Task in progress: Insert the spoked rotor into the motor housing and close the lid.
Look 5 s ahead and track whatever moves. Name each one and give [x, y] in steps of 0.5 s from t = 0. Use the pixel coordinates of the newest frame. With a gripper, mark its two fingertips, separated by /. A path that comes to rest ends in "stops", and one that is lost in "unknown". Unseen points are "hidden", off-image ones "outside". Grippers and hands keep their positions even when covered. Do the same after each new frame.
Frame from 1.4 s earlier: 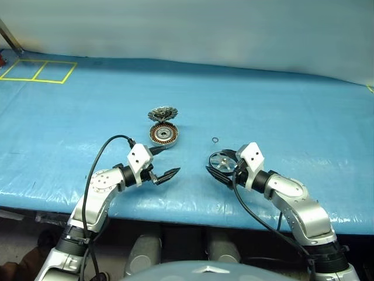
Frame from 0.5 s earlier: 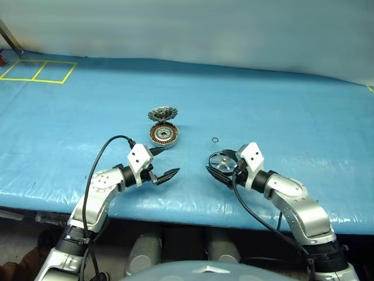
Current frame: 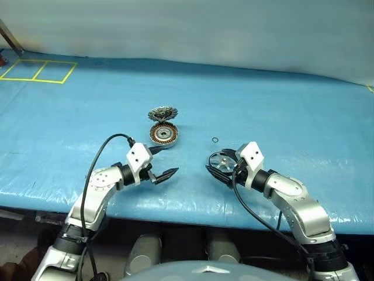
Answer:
motor housing with copper coils: [164, 135] [163, 135] [163, 135] [162, 135] [164, 136] [164, 137] [166, 142] [173, 149] [179, 156] [180, 160] [177, 160]
round silver motor lid: [162, 114] [162, 114] [162, 114] [161, 114] [162, 114] [162, 115] [165, 120] [173, 127] [181, 133] [180, 137] [178, 137]
left gripper: [165, 146]/[179, 168] [167, 138]/[168, 159] [168, 130]/[157, 149] [169, 126]/[151, 144] [171, 128]/[152, 146] [171, 129]/[155, 147] [172, 133]/[159, 152] [177, 139]/[164, 160] [182, 145]/[169, 168] [176, 145]/[165, 175] [173, 149]/[164, 179]
right gripper: [221, 150]/[205, 165] [221, 147]/[206, 164] [221, 145]/[206, 162] [221, 143]/[207, 162] [221, 144]/[207, 162] [221, 144]/[207, 162] [221, 144]/[206, 162] [221, 146]/[205, 163] [221, 147]/[205, 164] [220, 146]/[204, 163] [220, 138]/[203, 154]

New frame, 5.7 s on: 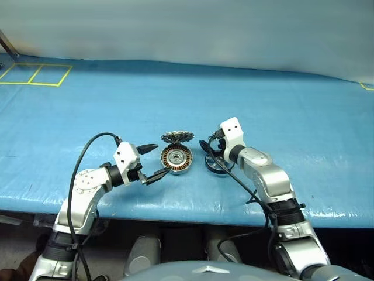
small black washer: [212, 139] [212, 139] [212, 139] [202, 145] [188, 151] [177, 157] stops
left gripper: [159, 145]/[172, 168] [154, 148]/[168, 167] [153, 148]/[167, 167] [153, 150]/[167, 170] [153, 152]/[168, 172] stops
right gripper: [214, 134]/[199, 140] [215, 135]/[202, 140] [213, 138]/[209, 140] [203, 143]/[200, 146] [189, 150]/[186, 153] [178, 155]/[176, 158] stops

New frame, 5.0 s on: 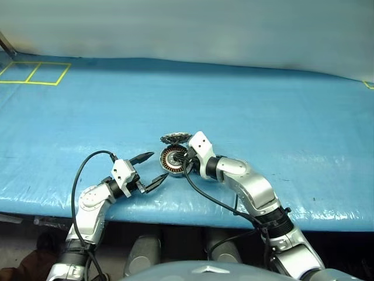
spoked rotor: [217, 167] [218, 168] [220, 168] [219, 168] [221, 170] [221, 171] [217, 172] [217, 172] [216, 170] [205, 166] [191, 159]
right gripper: [176, 154]/[174, 157] [189, 152]/[186, 155] [208, 150]/[205, 153] [224, 156]/[217, 163] [226, 161]/[217, 169] [226, 164]/[217, 172] [222, 168]/[212, 176] [223, 171]/[213, 179] [223, 170]/[214, 177] [212, 165]/[205, 172] [197, 160]/[192, 168]

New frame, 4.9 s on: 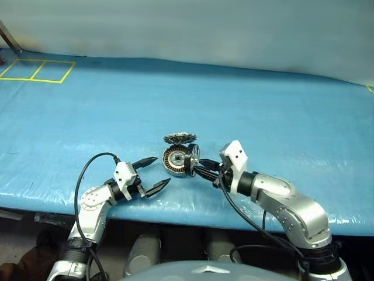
spoked rotor: [192, 160] [183, 157] [183, 152] [185, 155] [186, 152] [185, 155] [178, 158] stops
right gripper: [198, 160]/[193, 169] [191, 156]/[186, 165] [191, 150]/[186, 159] [191, 152]/[188, 161] [193, 150]/[189, 159] [192, 152]/[189, 162] [193, 150]/[186, 163] [186, 153]/[183, 157] [184, 154]/[182, 157] [182, 140]/[180, 143] [210, 142]/[207, 144]

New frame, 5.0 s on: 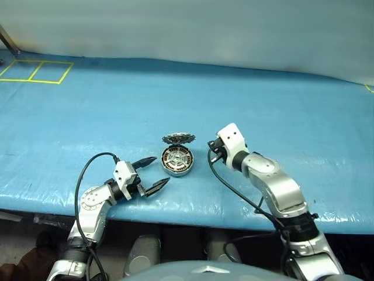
round silver motor lid: [178, 138] [178, 139] [176, 146] [175, 158] [175, 159] [175, 159] stops
left gripper: [157, 157]/[170, 177] [155, 159]/[168, 179] [155, 159]/[168, 179] [155, 159]/[168, 179] [155, 160]/[168, 180] [155, 160]/[168, 180] [155, 160]/[168, 180] [155, 160]/[168, 180] [155, 161]/[168, 180] [155, 161]/[167, 178] [159, 158]/[166, 168]
right gripper: [210, 142]/[207, 144] [188, 119]/[186, 122] [179, 135]/[177, 137] [176, 156]/[174, 158] [175, 156]/[173, 159] [176, 150]/[166, 164] [181, 146]/[167, 163] stops

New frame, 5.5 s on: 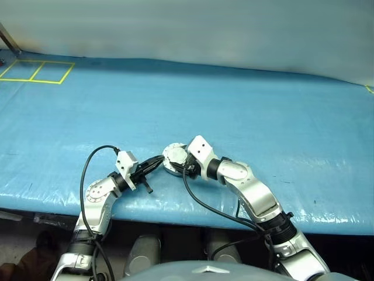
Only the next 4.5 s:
right gripper: [182, 146]/[169, 163] [184, 147]/[169, 164] [187, 147]/[169, 166] [189, 151]/[179, 162] [191, 155]/[188, 159] [186, 156]/[185, 158] [187, 156]/[185, 157] stops

